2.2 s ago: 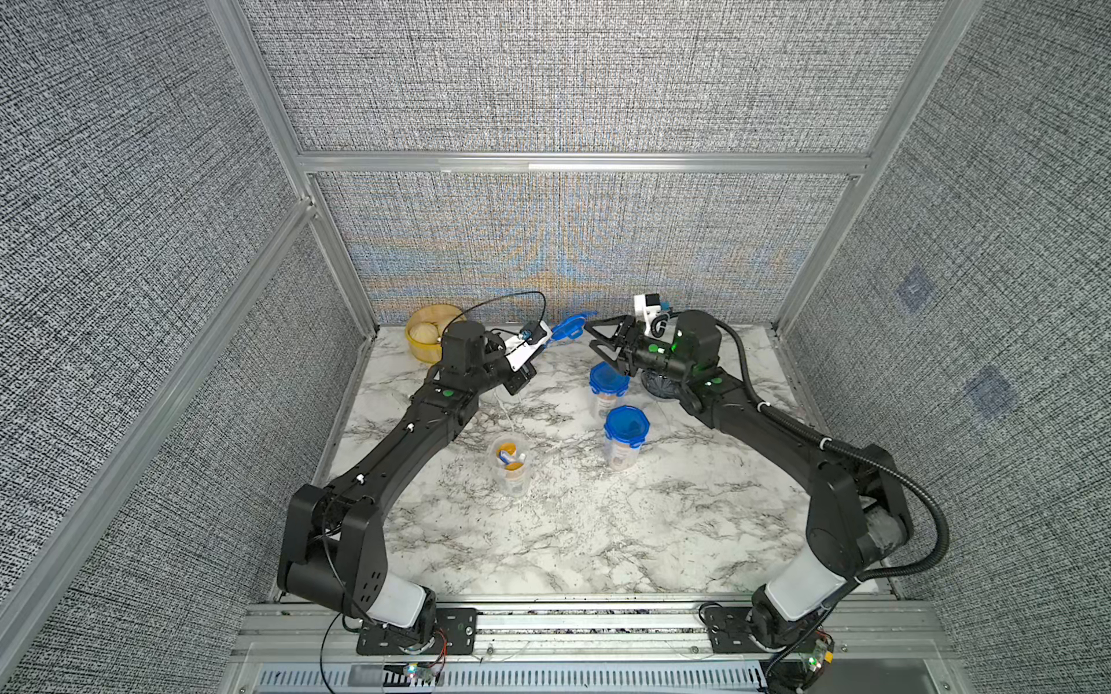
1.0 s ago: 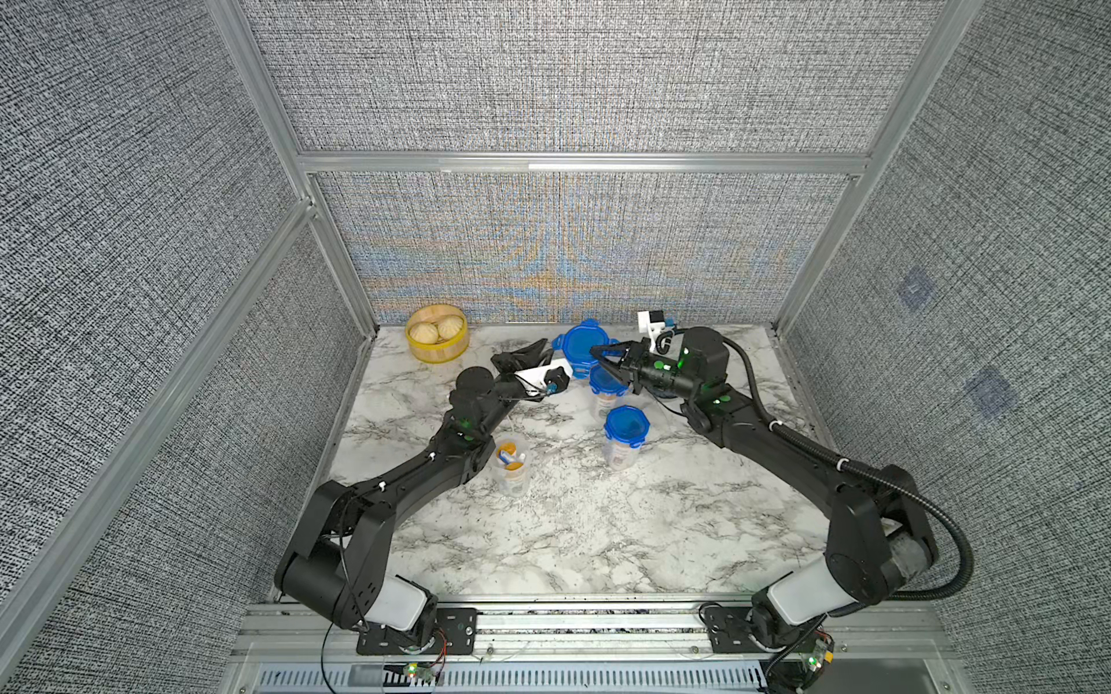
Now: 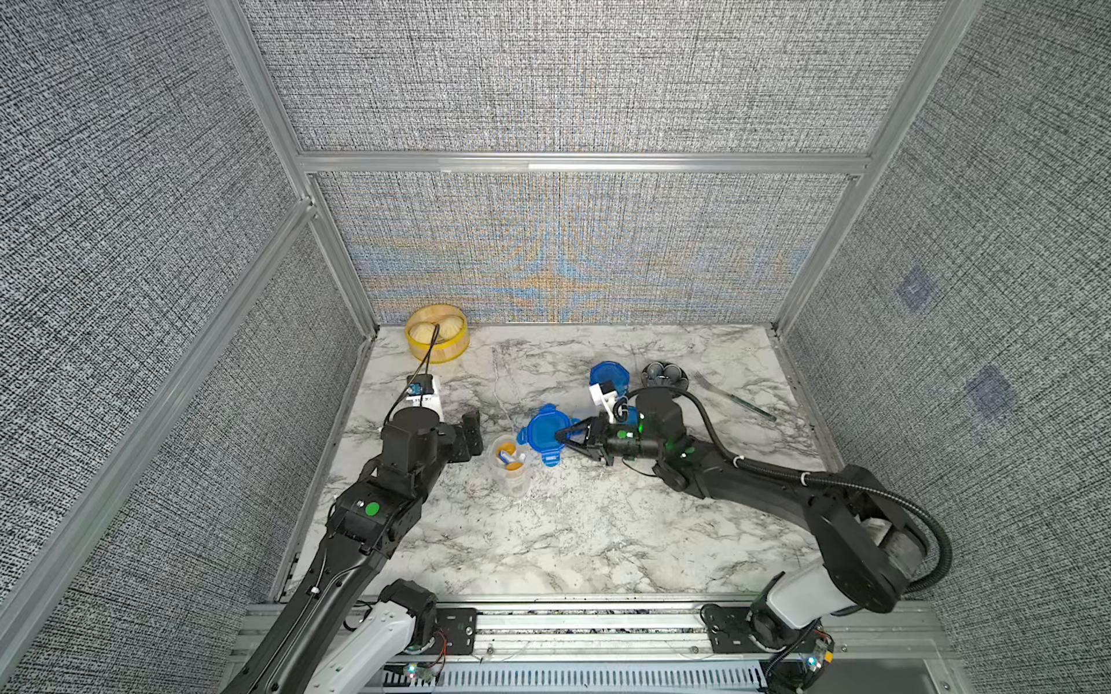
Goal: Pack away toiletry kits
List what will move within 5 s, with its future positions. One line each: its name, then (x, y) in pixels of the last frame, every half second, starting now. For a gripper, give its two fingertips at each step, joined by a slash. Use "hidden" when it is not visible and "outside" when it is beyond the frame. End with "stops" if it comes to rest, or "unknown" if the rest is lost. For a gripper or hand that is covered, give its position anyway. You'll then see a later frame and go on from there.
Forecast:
blue clip-on lid: (549, 432) (537, 440) (525, 448) (516, 453) stops
robot's left gripper: (433, 417)/(477, 413) (450, 430)/(487, 425) (468, 432)/(502, 429) (470, 444)/(497, 442) (466, 446)/(491, 443) (466, 445)/(491, 443) (470, 441)/(492, 440) (471, 441)/(492, 440) (472, 434)/(500, 435) (499, 439)/(532, 450) (483, 433)/(530, 451)
robot's right gripper: (555, 436)/(556, 437) (537, 464)/(538, 466) (526, 460)/(526, 461) (516, 455)/(517, 456) (515, 454)/(516, 455) (513, 457)/(513, 459) (512, 455)/(513, 458) (526, 458)/(533, 467) (542, 463)/(554, 471) (593, 439)/(614, 446) (619, 446)/(644, 445)

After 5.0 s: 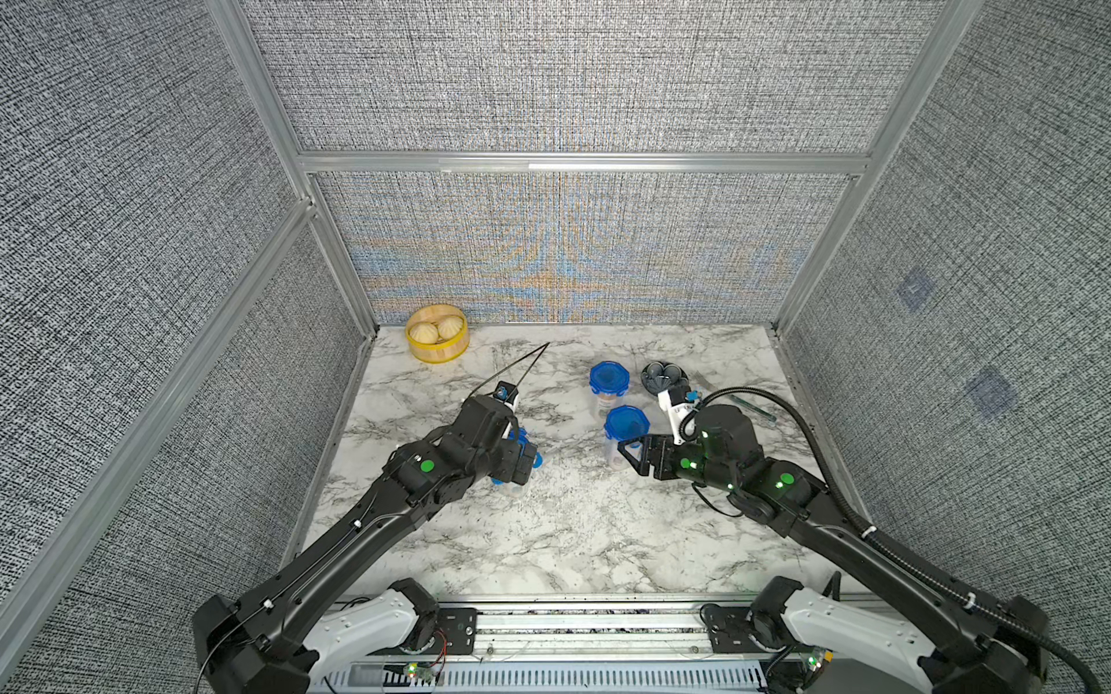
robot's left gripper: (483, 433)/(530, 451) (490, 433)/(534, 454) (488, 435)/(532, 456) (486, 438)/(530, 459) (484, 443)/(528, 462) (486, 446)/(529, 465) (489, 449)/(526, 465) (489, 443)/(532, 461) (456, 451)/(505, 460) (446, 446)/(490, 438) (446, 440)/(488, 433)
robot's right gripper: (619, 446)/(644, 445) (630, 452)/(653, 453) (631, 453)/(652, 454) (635, 453)/(655, 455) (636, 451)/(656, 454) (638, 452)/(658, 454) (641, 452)/(661, 454) (641, 451)/(660, 455) (600, 468)/(621, 449) (520, 479)/(538, 436) (500, 471)/(519, 432)

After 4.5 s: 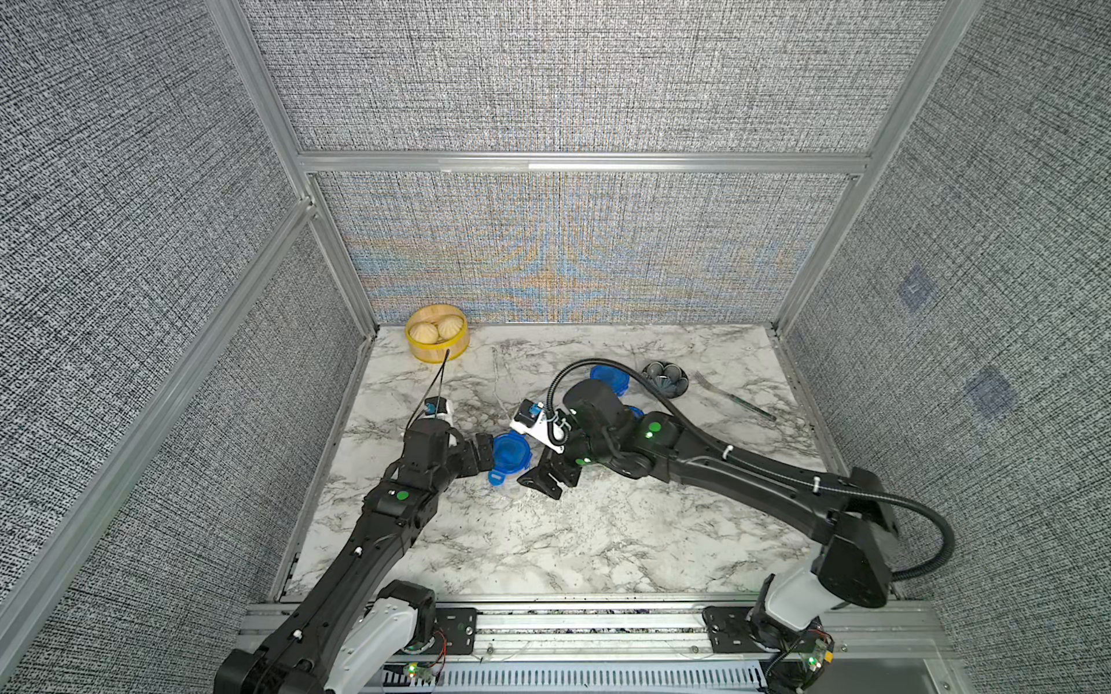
robot's left gripper: (446, 446)/(490, 438) (446, 440)/(488, 433) (444, 437)/(486, 430) (443, 437)/(485, 429) (436, 417)/(480, 409) (403, 420)/(449, 411) (411, 418)/(454, 415) (408, 423)/(452, 418) (408, 418)/(452, 413) (409, 427)/(453, 422) (412, 417)/(456, 414)
robot's right gripper: (520, 479)/(538, 436) (500, 471)/(519, 432) (494, 475)/(515, 436) (494, 470)/(512, 438) (507, 455)/(531, 416) (680, 406)/(721, 406) (701, 414)/(744, 414) (696, 425)/(736, 424) stops

